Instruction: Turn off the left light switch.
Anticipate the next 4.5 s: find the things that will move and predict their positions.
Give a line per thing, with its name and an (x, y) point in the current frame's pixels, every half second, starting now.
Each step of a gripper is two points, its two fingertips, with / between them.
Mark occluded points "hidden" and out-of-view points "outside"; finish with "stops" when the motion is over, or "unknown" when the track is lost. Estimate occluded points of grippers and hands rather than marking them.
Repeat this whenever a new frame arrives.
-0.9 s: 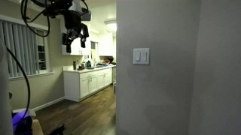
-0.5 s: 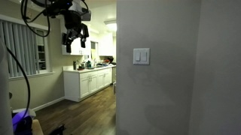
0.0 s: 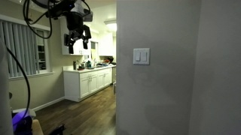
black robot gripper: (72, 54)/(86, 49) (97, 61)/(109, 61) (113, 62)/(121, 61) (126, 62)/(130, 61) (133, 61)/(134, 60) (135, 61)/(137, 60) (137, 61)/(138, 59) (137, 62)/(138, 61) (135, 65)/(137, 64) (134, 67)/(136, 66)

